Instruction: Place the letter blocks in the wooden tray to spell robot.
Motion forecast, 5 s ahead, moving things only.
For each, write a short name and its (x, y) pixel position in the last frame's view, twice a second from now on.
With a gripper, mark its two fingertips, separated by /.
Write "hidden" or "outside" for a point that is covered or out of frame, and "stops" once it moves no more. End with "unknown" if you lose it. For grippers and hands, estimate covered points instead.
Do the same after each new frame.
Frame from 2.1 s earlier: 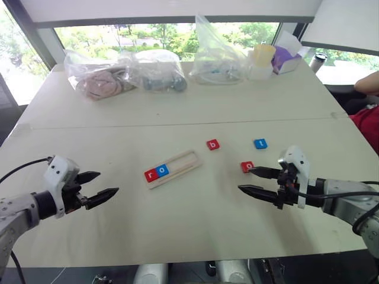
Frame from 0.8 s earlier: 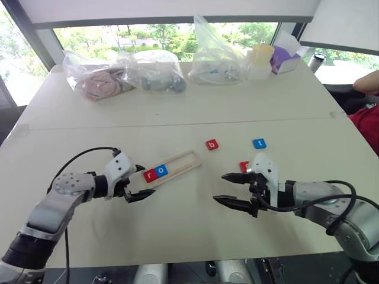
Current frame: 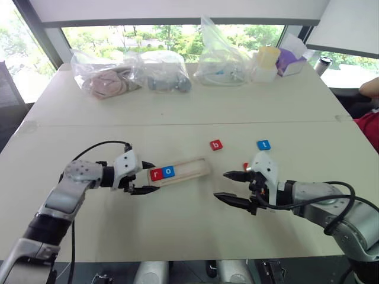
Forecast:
wooden tray: (179, 172) (184, 182) (180, 182) (181, 181) (181, 182) (178, 182) (180, 181) stops
blue letter o block: (168, 172) (174, 179) stops
red letter b block: (216, 145) (215, 145) (210, 144) (225, 146) (241, 150) (264, 164) (267, 171) (270, 178) (272, 182) (251, 176) (183, 166)
blue letter t block: (264, 145) (262, 145) (258, 143) (258, 143) (258, 144) (255, 142) (257, 143) stops
left gripper: (155, 166)/(160, 188) (164, 169)/(162, 194) (139, 166)/(140, 191) (145, 156)/(149, 182) (158, 152)/(164, 179) (170, 152)/(177, 179) (168, 159)/(174, 187) (166, 166)/(171, 195) (163, 168)/(168, 198) (153, 168)/(160, 196) (137, 174)/(147, 198)
right gripper: (223, 175)/(213, 194) (222, 170)/(211, 189) (226, 140)/(207, 150) (232, 142)/(218, 151) (247, 146)/(236, 154) (268, 161)/(258, 168) (271, 165)/(262, 178) (275, 169)/(265, 189) (276, 172)/(268, 192) (253, 170)/(248, 182) (184, 159)/(181, 172)

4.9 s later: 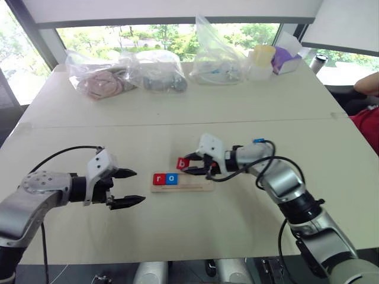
red letter b block: (183, 164) (184, 174) (184, 174) (182, 177) stops
left gripper: (137, 173)/(146, 198) (140, 175)/(150, 200) (143, 173)/(153, 197) (143, 170)/(153, 195) (144, 170)/(154, 194) (155, 165)/(164, 190) (160, 162)/(169, 188) (162, 162)/(171, 187) (164, 163)/(172, 189) (165, 165)/(172, 192) (158, 168)/(166, 194)
right gripper: (184, 157)/(181, 170) (184, 167)/(182, 180) (184, 167)/(182, 180) (181, 169)/(181, 187) (192, 149)/(186, 172) (231, 142)/(215, 156) (250, 151)/(232, 160) (250, 163)/(236, 170) (252, 164)/(241, 174) (259, 160)/(248, 179) (249, 160)/(246, 184)

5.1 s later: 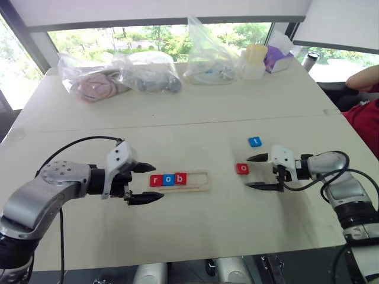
red letter o block: (242, 169) (230, 164) (198, 172) (195, 176) stops
blue letter t block: (255, 142) (252, 141) (259, 143) (258, 143) (258, 143) (258, 143) (258, 143) (257, 144) (256, 145) (257, 164) (253, 174)
left gripper: (156, 169)/(165, 195) (150, 173)/(159, 199) (149, 175)/(158, 199) (149, 173)/(159, 198) (150, 173)/(160, 198) (152, 173)/(162, 198) (156, 169)/(167, 194) (167, 159)/(178, 185) (177, 150)/(189, 176) (176, 153)/(185, 179) (171, 155)/(178, 182)
right gripper: (246, 160)/(245, 185) (234, 159)/(232, 172) (199, 166)/(200, 179) (196, 170)/(197, 183) (194, 165)/(196, 184) (201, 152)/(199, 178) (220, 142)/(214, 163) (241, 142)/(232, 156) (261, 143)/(249, 148) (265, 162)/(247, 168) (271, 166)/(245, 173)

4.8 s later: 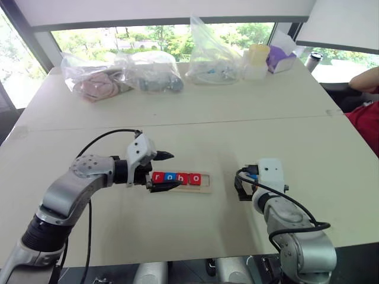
blue letter t block: (252, 174) (255, 174) (246, 169) (236, 164) (219, 168) (211, 176) (206, 179) stops
left gripper: (174, 156)/(182, 183) (165, 154)/(172, 180) (163, 155)/(171, 181) (162, 157)/(169, 182) (158, 159)/(167, 185) (158, 163)/(168, 188) stops
right gripper: (265, 171)/(237, 179) (281, 159)/(258, 164) (260, 157)/(246, 166) (240, 156)/(233, 168) (216, 161)/(215, 175) (208, 170)/(208, 183) (202, 172)/(203, 186) (199, 166)/(200, 189) (206, 149)/(200, 174) (211, 146)/(204, 170) (211, 146)/(204, 169)

